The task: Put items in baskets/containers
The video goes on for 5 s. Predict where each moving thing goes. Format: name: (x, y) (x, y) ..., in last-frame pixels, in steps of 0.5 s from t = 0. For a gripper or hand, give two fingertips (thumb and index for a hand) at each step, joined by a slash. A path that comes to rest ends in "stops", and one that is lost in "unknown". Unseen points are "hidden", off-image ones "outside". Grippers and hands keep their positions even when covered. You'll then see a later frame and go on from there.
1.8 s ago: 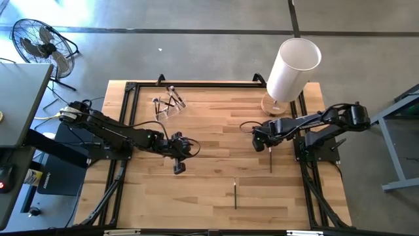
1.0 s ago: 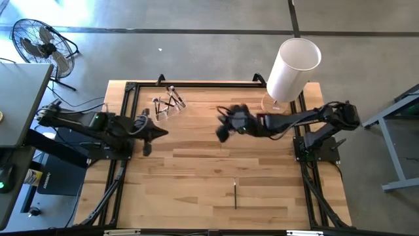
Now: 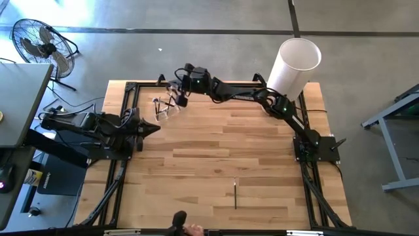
robot's left gripper: (160, 127)/(160, 127) (160, 127)/(160, 127) (164, 134)/(164, 134) (166, 139)/(166, 139) stops
robot's right gripper: (169, 83)/(169, 82) (172, 83)/(173, 79) (203, 100)/(203, 99) (232, 134)/(233, 133) (230, 160)/(236, 158) (232, 177)/(239, 176) (233, 178)/(240, 177) (237, 180)/(240, 179) (240, 173)/(241, 173) stops

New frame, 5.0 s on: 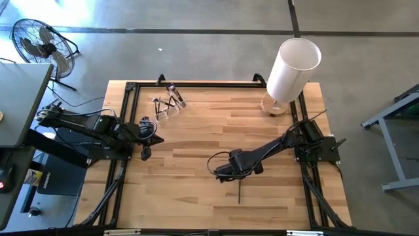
thin dark makeup brush: (240, 188) (240, 188) (220, 148) (200, 108) (184, 94) (171, 97) stops
robot's left gripper: (164, 140)/(164, 140) (163, 140)/(163, 140) (163, 138)/(163, 138) (164, 135)/(164, 135) (164, 129)/(164, 129) (164, 129)/(164, 129) (164, 131)/(164, 131) (172, 138)/(172, 138) (166, 134)/(166, 134) stops
robot's right gripper: (239, 173)/(242, 172) (239, 174)/(241, 174) (227, 154)/(227, 154) (192, 108)/(192, 107) (168, 72)/(168, 72) (162, 88)/(162, 87) (169, 91)/(170, 87) (200, 109)/(201, 107) (231, 126)/(231, 126) (247, 138)/(247, 138) (252, 146)/(252, 146)

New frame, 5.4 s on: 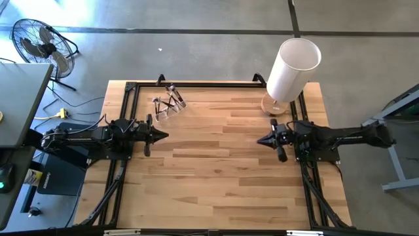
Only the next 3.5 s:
hand on the left: outside outside outside outside outside (1, 204)/(9, 194) (0, 186)/(5, 175) (0, 175)/(5, 165)
robot's right gripper: (257, 143)/(257, 143) (264, 136)/(264, 136) stops

